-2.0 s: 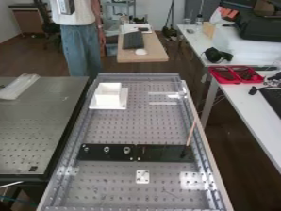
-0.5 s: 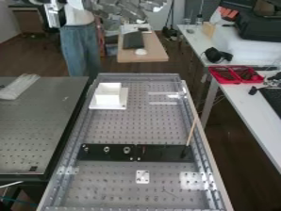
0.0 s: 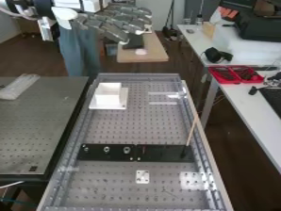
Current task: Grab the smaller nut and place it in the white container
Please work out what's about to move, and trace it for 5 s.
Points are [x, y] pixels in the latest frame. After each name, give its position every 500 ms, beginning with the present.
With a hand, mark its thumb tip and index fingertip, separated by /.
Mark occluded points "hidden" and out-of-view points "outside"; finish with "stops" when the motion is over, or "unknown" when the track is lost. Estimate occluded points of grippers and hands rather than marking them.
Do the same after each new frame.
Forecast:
five-fingered robot hand: [127, 14]/[151, 14] [115, 38]/[136, 39] [102, 63]/[122, 64] [92, 86]/[110, 89] [85, 107]/[102, 114] [81, 118]/[92, 128] [83, 129]/[98, 145] [88, 133]/[103, 148] [90, 137]/[104, 150] [89, 142]/[99, 157] [87, 147]/[96, 164]
human hand in black glove on the left: outside outside outside [58, 15]/[64, 12] [57, 22]/[62, 20] [57, 26]/[63, 25] [58, 29]/[65, 28] [60, 30]/[67, 30] [60, 31]/[66, 31] [61, 32]/[67, 35] [62, 32]/[67, 37]

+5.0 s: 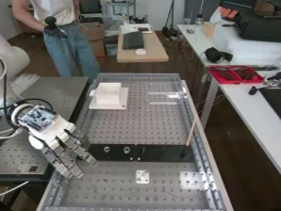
five-fingered robot hand: [87, 147]/[96, 164] [87, 151]/[95, 169] [87, 152]/[95, 171] [87, 150]/[97, 168] [87, 150]/[97, 168] stops

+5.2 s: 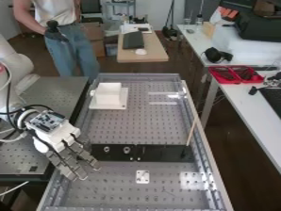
five-fingered robot hand: [88, 150]/[99, 169] [88, 150]/[100, 169] [89, 149]/[101, 168] [90, 145]/[103, 164] [94, 127]/[111, 143] [100, 109]/[119, 119] [104, 102]/[125, 110] [106, 99]/[127, 106] [109, 91]/[130, 96] [113, 78]/[134, 79] [113, 76]/[133, 77]
human hand in black glove on the left: [64, 36]/[68, 41] [64, 35]/[69, 40] [64, 35]/[69, 39] [65, 33]/[70, 37] [66, 29]/[72, 30] [68, 24]/[75, 25] [69, 24]/[76, 24] [71, 23]/[78, 24] [74, 21]/[81, 22] [76, 19]/[84, 20] [76, 19]/[83, 20]

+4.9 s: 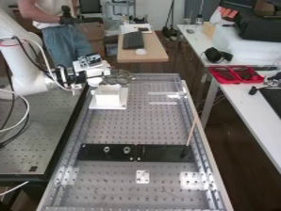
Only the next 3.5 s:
five-fingered robot hand: [112, 76]/[133, 76] [113, 73]/[132, 78] [116, 61]/[137, 68] [117, 53]/[139, 59] [117, 49]/[140, 57] [119, 47]/[142, 55] [115, 48]/[139, 56] [112, 49]/[136, 57]
bare human hand on the right: outside outside [104, 36]/[107, 41] [118, 42]/[122, 47] [117, 41]/[122, 46] [112, 37]/[119, 41] [105, 34]/[116, 35] outside

